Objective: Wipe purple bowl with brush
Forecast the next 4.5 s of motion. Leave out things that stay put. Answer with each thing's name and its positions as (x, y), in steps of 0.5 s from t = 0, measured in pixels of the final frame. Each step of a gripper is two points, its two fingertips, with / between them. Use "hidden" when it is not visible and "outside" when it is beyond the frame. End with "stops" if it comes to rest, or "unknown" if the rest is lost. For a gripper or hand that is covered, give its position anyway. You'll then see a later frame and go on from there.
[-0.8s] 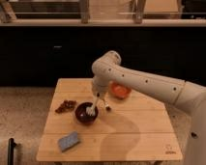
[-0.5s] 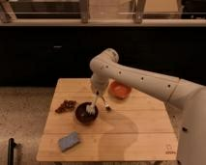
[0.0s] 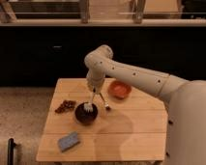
white dish brush: (90, 101) (89, 105) (88, 109) (94, 106) (93, 102) (88, 103) (87, 107) (93, 108) (96, 105) (92, 103)
robot's right gripper: (93, 91)/(92, 90) (85, 95)/(84, 94) (91, 97)/(89, 97) (98, 95)/(96, 95) (96, 90)/(95, 89) (87, 91)/(86, 91) (86, 97)/(85, 96) (94, 99)/(93, 98) (99, 93)/(97, 92) (94, 91)/(93, 90)

